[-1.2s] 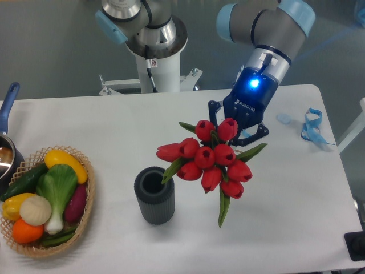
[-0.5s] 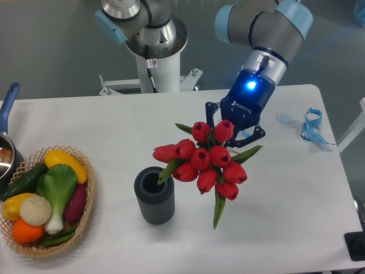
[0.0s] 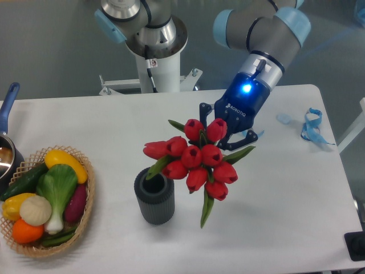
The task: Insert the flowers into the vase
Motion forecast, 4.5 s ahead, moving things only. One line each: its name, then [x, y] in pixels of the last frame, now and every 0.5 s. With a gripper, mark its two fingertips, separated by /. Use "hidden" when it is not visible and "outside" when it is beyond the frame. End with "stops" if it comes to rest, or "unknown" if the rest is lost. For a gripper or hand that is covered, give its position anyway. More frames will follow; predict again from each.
red tulip bouquet: [197, 160] [178, 142] [144, 133] [121, 137] [127, 152] [132, 166] [137, 176] [142, 184] [146, 187] [146, 185]
gripper: [206, 162]/[202, 159] [187, 157]/[183, 153] [146, 155]/[143, 152] [135, 159]/[132, 156] [132, 168]/[129, 164] [139, 181]/[136, 177] [145, 187]/[142, 182] [156, 193]/[144, 178] [170, 194]/[147, 166] [203, 172]/[175, 150]

